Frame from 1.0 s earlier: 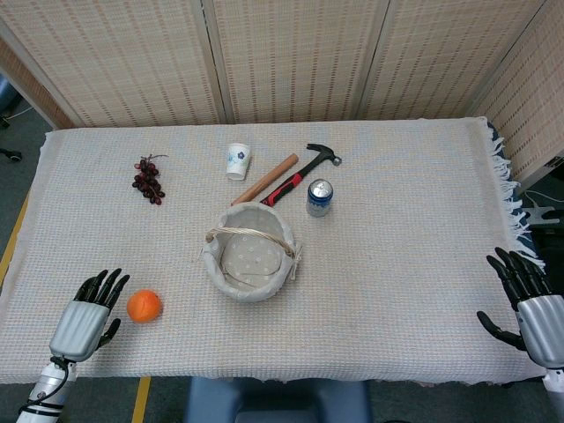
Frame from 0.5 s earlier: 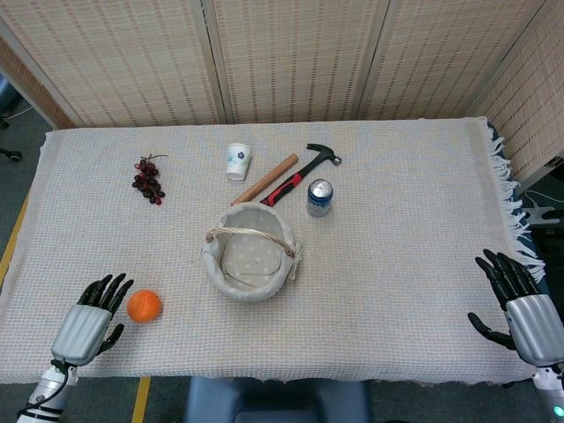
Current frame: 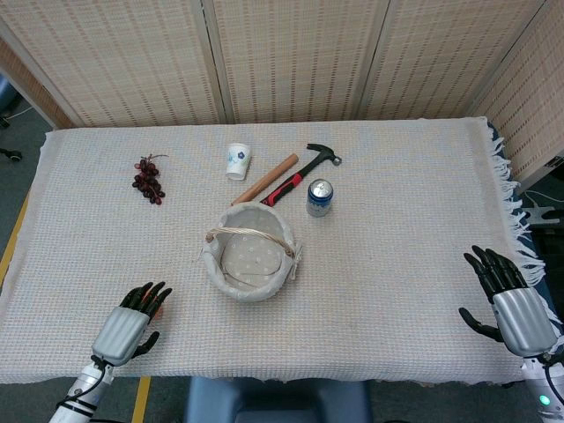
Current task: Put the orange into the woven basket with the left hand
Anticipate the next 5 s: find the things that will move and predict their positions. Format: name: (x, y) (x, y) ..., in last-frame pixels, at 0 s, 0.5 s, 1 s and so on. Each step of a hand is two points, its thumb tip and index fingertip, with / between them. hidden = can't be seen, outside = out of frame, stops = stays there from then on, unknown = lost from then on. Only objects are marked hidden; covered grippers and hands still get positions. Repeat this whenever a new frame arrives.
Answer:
orange: (145, 307) (145, 307) (145, 307) (144, 300) (163, 271) (192, 257) (214, 259) (222, 262) (224, 267) (229, 271) (250, 245)
left robot hand: (157, 333)/(171, 289) (159, 323)/(172, 280) (155, 321)/(165, 278) (155, 312)/(161, 283) (175, 284)/(181, 258) (204, 270)/(210, 246) (226, 272)/(232, 246) (234, 276)/(242, 234) (237, 281)/(243, 229) (242, 286)/(245, 231) (245, 291)/(246, 231)

